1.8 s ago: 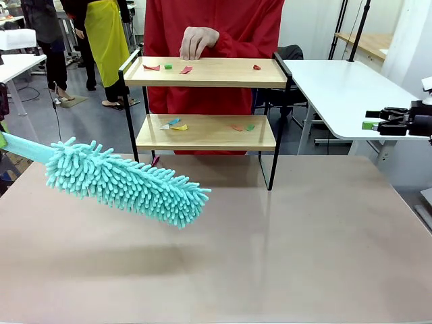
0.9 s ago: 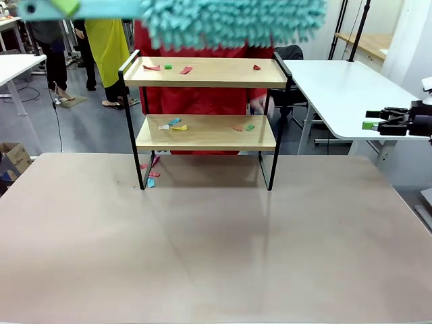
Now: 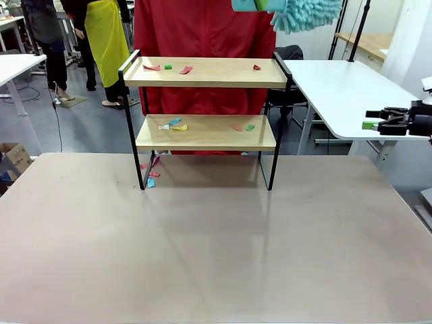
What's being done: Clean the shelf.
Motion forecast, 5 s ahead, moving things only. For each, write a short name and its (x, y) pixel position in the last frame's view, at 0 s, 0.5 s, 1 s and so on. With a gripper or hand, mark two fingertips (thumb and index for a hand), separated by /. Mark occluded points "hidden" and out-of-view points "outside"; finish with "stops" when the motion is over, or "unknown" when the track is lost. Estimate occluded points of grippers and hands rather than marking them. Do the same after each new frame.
turquoise microfiber duster: (292, 7) (282, 11) (270, 18) (267, 27) (278, 42) (277, 59) (270, 63) (252, 61) (222, 58) (193, 59) (163, 55)
long red paper scrap: (151, 67) (151, 67) (151, 67) (151, 67) (151, 67) (151, 67) (151, 67) (151, 67) (151, 67) (147, 67) (143, 79)
green paper scrap: (168, 66) (168, 66) (168, 66) (168, 66) (168, 66) (168, 66) (168, 66) (168, 66) (168, 66) (163, 66) (141, 81)
pinkish-red paper scrap: (186, 70) (186, 70) (186, 70) (186, 70) (186, 70) (186, 70) (186, 70) (186, 70) (186, 70) (176, 70) (155, 69)
small red paper scrap: (257, 67) (257, 67) (257, 67) (257, 67) (257, 67) (256, 67) (252, 67) (236, 66) (219, 65) hidden hidden
robot's left gripper: (261, 3)/(255, 4) outside (268, 20)/(260, 21) (287, 35)/(280, 36) (302, 50)/(295, 51) (299, 73)/(293, 74) (295, 80)/(289, 81) (269, 76)/(263, 76) (238, 76)/(232, 76) (198, 75)/(192, 74) (168, 77)/(163, 76)

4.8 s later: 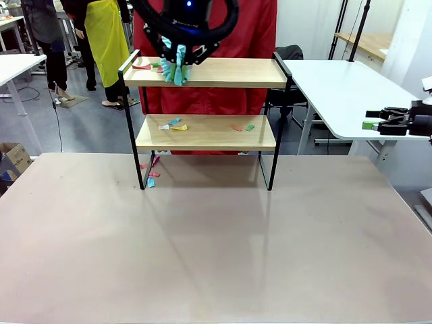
turquoise microfiber duster: (175, 59) (144, 48) (113, 37) (121, 32) (128, 27) (140, 27) (163, 24) (190, 12) (221, 39) (185, 103) (118, 152)
long red paper scrap: (142, 67) (146, 97) (151, 128) (151, 128) (151, 128) (151, 128) (151, 128) (151, 128) (151, 128) (151, 128) hidden
green paper scrap: (155, 65) (122, 105) (89, 146) hidden hidden hidden hidden hidden hidden hidden hidden
pinkish-red paper scrap: (162, 70) (145, 69) (129, 69) stops
robot's left gripper: (182, 77)/(176, 76) (146, 73)/(140, 71) (118, 47)/(111, 45) (117, 42)/(110, 41) (124, 43)/(117, 42) (143, 35)/(136, 35) (146, 34)/(139, 35) (148, 28)/(143, 29) (136, 57)/(135, 56) (93, 91)/(94, 88) (26, 115)/(29, 112)

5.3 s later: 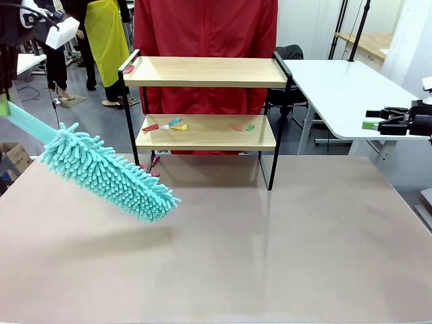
turquoise microfiber duster: (89, 163) (89, 163) (90, 163) (90, 163) (90, 163) (90, 163) (90, 163) (90, 163) (109, 165) (173, 150) (202, 129)
human hand: outside outside outside outside (202, 105)/(205, 111) (195, 109)/(198, 117) (192, 111)/(196, 119) (192, 110)/(196, 119) (193, 111)/(196, 119) (217, 103)/(221, 110) outside
robot's left gripper: (2, 114)/(5, 111) (2, 114)/(6, 111) (2, 114)/(6, 111) (2, 114)/(6, 111) (2, 114)/(6, 111) (2, 114)/(6, 111) (2, 114)/(6, 111) (2, 114)/(6, 111) (12, 118)/(15, 115) (89, 129)/(91, 126) (135, 122)/(134, 120)

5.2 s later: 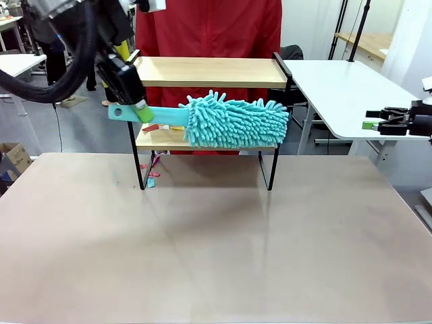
turquoise microfiber duster: (209, 121) (213, 109) (226, 104) (240, 105) (246, 111) (253, 118) (254, 123) (248, 127) (242, 130) (210, 128) (179, 126)
robot's left gripper: (150, 119)/(148, 118) (173, 115)/(169, 114) (209, 111)/(203, 110) (232, 112)/(227, 111) (260, 120)/(255, 120) (260, 135)/(255, 134) (261, 139)/(255, 138) (261, 147)/(255, 147) (251, 153)/(246, 153) (229, 149)/(223, 149) (188, 149)/(183, 149)

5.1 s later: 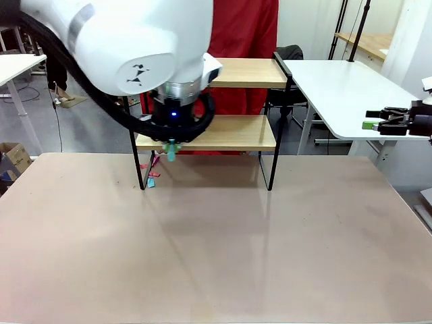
turquoise microfiber duster: (173, 126) (153, 119) (146, 114) (159, 114) (180, 116) (203, 124) (184, 149) (147, 170) (131, 173) (116, 177) (121, 177)
robot's left gripper: (178, 149)/(173, 148) (131, 145)/(125, 144) (136, 139)/(131, 138) (159, 130)/(154, 129) (154, 132)/(150, 131) (154, 140)/(151, 139) (119, 152)/(118, 150) (60, 147)/(60, 145) (33, 146)/(34, 143) stops

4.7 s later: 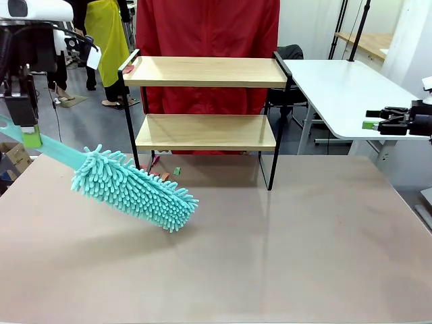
turquoise microfiber duster: (110, 179) (128, 176) (146, 172) (167, 169) (187, 165) (196, 165) (205, 161) (211, 158) stops
robot's left gripper: (33, 146)/(34, 143) (34, 147)/(35, 144) (69, 150)/(70, 148) (89, 163)/(90, 161) (106, 166)/(107, 163) (115, 169)/(116, 166) (125, 170)/(126, 167) (133, 169)/(134, 166) stops
robot's right gripper: (367, 115)/(364, 124) (367, 112)/(365, 122) (361, 79)/(368, 90) (343, 81)/(364, 87) (310, 108)/(328, 112) (304, 114)/(320, 121) (305, 113)/(319, 121) (294, 113)/(303, 126) (279, 128)/(287, 141) (269, 141)/(277, 155) (265, 146)/(272, 160)

